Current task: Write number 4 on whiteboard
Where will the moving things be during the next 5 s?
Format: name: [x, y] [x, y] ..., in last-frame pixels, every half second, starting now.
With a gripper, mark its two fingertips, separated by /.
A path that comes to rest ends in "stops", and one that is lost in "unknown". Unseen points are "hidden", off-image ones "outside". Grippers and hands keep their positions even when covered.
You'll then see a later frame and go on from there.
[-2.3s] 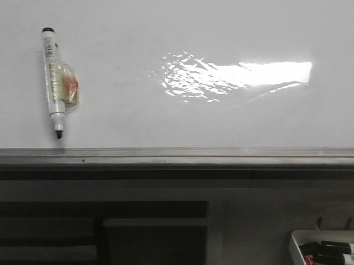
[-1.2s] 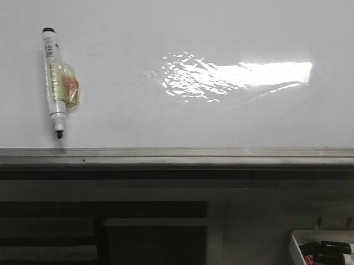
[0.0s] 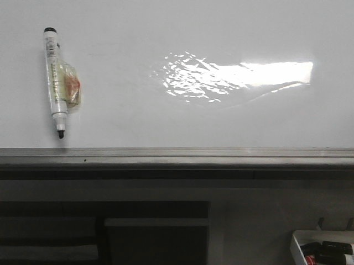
white marker with taped red magnet: [59, 83] [59, 83] [56, 83] [57, 83] [58, 83] [61, 82] [85, 76] [129, 68] [156, 67] [159, 78] [176, 98]
left gripper: outside outside outside outside [78, 74]/[54, 59] [84, 106]/[52, 78] [88, 112]/[79, 93] [115, 112]/[105, 88] [132, 115]/[122, 88] [133, 121]/[125, 93] [128, 111]/[114, 63]
right gripper: outside outside outside outside outside outside outside outside [233, 81]/[249, 86] [191, 68]/[207, 72] [181, 79]/[200, 82]

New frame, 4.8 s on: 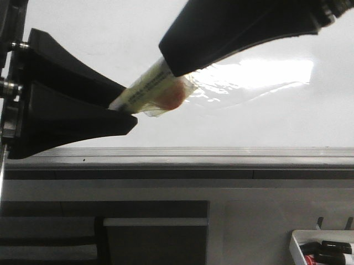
white marker with taped red magnet: [161, 84] [181, 83] [176, 24] [174, 29] [177, 66] [194, 51] [189, 64] [177, 78] [151, 67] [141, 62] [113, 55]
left gripper: [134, 125]/[126, 96] [125, 105]/[108, 48] outside outside outside outside outside outside [143, 112]/[121, 76] [140, 107]/[119, 78] [117, 93]/[97, 78]
right gripper: [167, 61]/[184, 64] [188, 87]/[207, 89] outside [171, 15]/[192, 17] [173, 50]/[197, 54] [195, 32]/[218, 38] [187, 46]/[210, 50] [174, 57]/[200, 60] [149, 40]/[179, 44] [137, 31]/[169, 37] [128, 13]/[158, 20]

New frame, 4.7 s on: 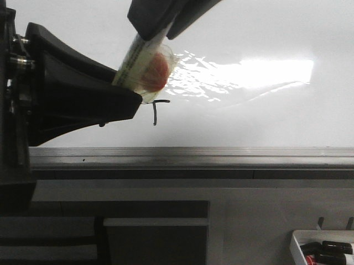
white marker with taped red magnet: [142, 62] [90, 49] [63, 83] [68, 80] [70, 78] stops
left gripper: [139, 106]/[119, 81] [101, 83]/[80, 75] [76, 107]/[66, 50] [84, 102]/[73, 47] [73, 84]/[61, 44] [33, 44]/[21, 41] outside outside outside outside outside
right gripper: [137, 30]/[169, 36] [121, 0]/[150, 7] outside outside outside outside outside outside outside outside outside

